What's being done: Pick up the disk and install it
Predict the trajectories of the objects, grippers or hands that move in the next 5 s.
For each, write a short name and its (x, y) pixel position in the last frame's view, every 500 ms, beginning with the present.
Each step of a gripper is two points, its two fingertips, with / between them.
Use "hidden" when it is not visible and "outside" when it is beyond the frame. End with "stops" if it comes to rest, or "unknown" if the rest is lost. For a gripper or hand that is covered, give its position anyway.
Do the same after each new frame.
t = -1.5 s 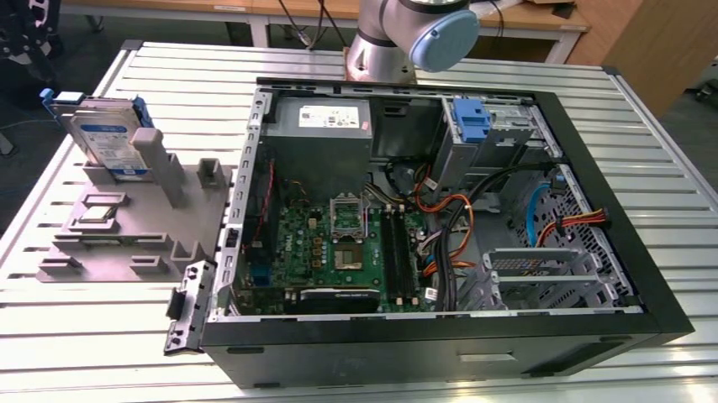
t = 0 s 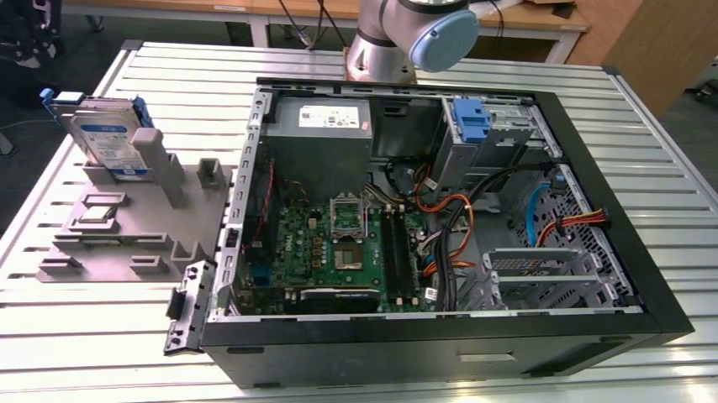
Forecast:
gripper: (55, 85)/(55, 85) (57, 85)/(57, 86) (58, 87)/(58, 87) (59, 88)/(59, 88) (60, 87)/(59, 87) (64, 82)/(55, 93) (70, 79)/(52, 101) (73, 81)/(49, 109) (75, 87)/(52, 115) (77, 92)/(55, 120) (78, 97)/(57, 125)

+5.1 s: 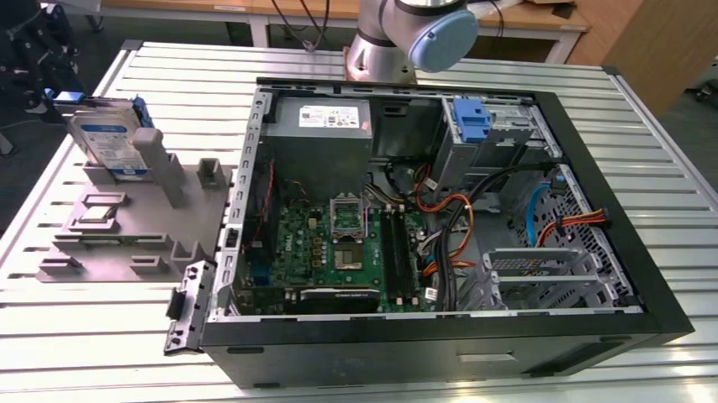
gripper: (78, 98)/(58, 126) (79, 99)/(59, 127) (80, 99)/(60, 128) (82, 100)/(62, 129) (83, 102)/(63, 130) (84, 108)/(67, 132) (85, 110)/(69, 135) (85, 111)/(70, 136) (86, 112)/(72, 137) stops

